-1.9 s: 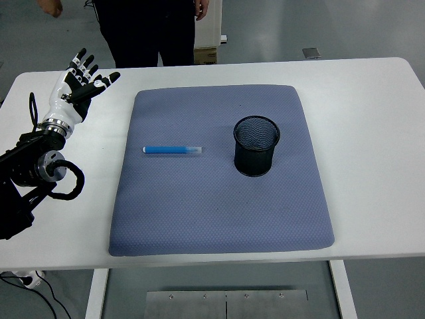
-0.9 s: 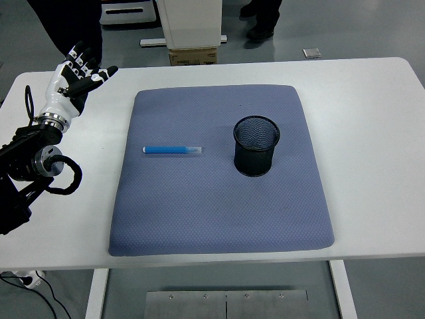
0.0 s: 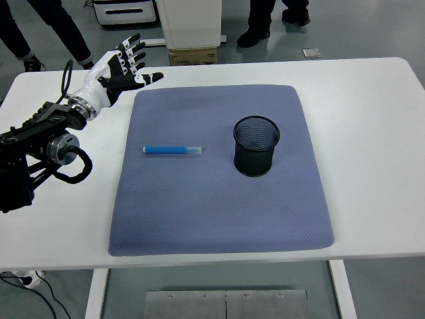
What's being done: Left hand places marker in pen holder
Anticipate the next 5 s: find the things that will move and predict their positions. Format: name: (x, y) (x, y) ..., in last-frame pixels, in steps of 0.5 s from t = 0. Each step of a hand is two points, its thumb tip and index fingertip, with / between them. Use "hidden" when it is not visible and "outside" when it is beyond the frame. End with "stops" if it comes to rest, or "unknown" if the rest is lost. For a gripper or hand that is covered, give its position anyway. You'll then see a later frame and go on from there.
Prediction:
black and white robot hand: (162, 75)/(139, 35) (187, 125)/(193, 73) (175, 166)/(205, 120) (159, 175)/(189, 134) (162, 173)/(194, 136) (161, 169)/(188, 143) (165, 164)/(184, 152) (170, 156)/(185, 151) (173, 159)/(187, 154) (176, 161)/(189, 157) (179, 165)/(193, 159)

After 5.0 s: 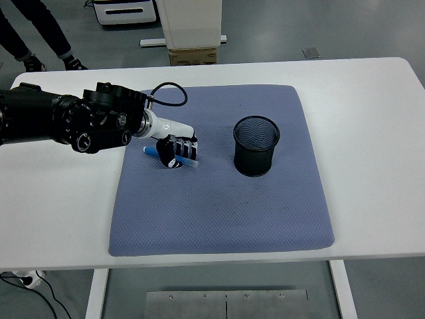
blue marker: (171, 157) (171, 155) (173, 147) (179, 131) (169, 142) (169, 147) (166, 152) (163, 156) stops
black and white robot hand: (179, 165)/(193, 159) (180, 164)/(192, 159) (181, 156)/(193, 152) (187, 139)/(198, 136) (188, 138)/(199, 141) (188, 148)/(196, 150) (185, 156)/(195, 156) (176, 160)/(189, 157) (171, 159)/(183, 156) stops

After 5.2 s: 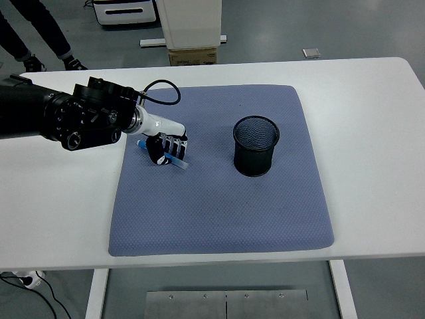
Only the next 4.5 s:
blue marker: (163, 155) (167, 147) (202, 109) (253, 113) (286, 119) (278, 126) (257, 146) stops
black and white robot hand: (168, 162)/(181, 159) (173, 154)/(185, 150) (209, 116)/(221, 111) (261, 117)/(273, 110) (294, 121)/(307, 111) (291, 110)/(301, 84) (283, 87)/(288, 24) (198, 58)/(181, 9) (148, 53)/(117, 28) (126, 71)/(96, 48)

